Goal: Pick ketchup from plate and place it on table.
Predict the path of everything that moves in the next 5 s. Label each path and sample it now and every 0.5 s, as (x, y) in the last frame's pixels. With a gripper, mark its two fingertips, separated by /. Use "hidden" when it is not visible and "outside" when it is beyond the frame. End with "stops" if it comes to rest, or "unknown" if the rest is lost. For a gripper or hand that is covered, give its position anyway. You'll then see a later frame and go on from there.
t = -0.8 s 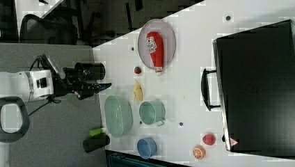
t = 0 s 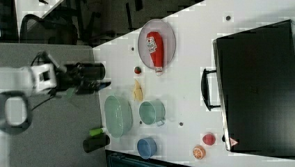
red ketchup bottle: (156, 51) (156, 51) (156, 51) (156, 51) (156, 51) (155, 51) (153, 49) (144, 51) (125, 53) (124, 65) (155, 91)
black robot gripper: (111, 83)/(98, 72) (136, 76)/(126, 70) (152, 65)/(144, 62) (156, 52)/(148, 50) (160, 52)/(153, 49) (163, 51)/(156, 49) (162, 49)/(156, 48) (154, 52)/(146, 49) (136, 54)/(126, 53) (136, 66)/(125, 64) (165, 94)/(157, 91)

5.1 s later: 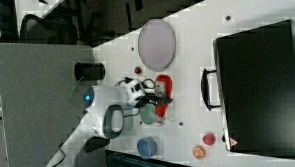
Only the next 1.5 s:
red ketchup bottle: (163, 98) (168, 100) (174, 102) (177, 102)
black robot gripper: (172, 100)/(165, 97) (163, 96)/(152, 91) (153, 93)/(140, 84) (122, 100)/(109, 85)

